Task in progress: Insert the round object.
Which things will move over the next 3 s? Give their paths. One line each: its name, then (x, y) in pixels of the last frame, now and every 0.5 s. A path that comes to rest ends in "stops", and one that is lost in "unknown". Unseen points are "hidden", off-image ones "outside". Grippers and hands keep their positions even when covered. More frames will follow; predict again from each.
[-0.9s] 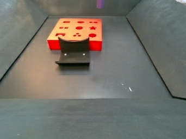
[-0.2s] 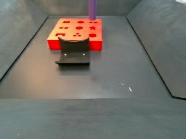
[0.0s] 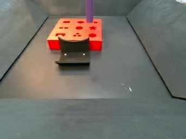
purple cylinder peg: (90, 10) (83, 10) (79, 11) (78, 13) (78, 14) (79, 16) (79, 19)

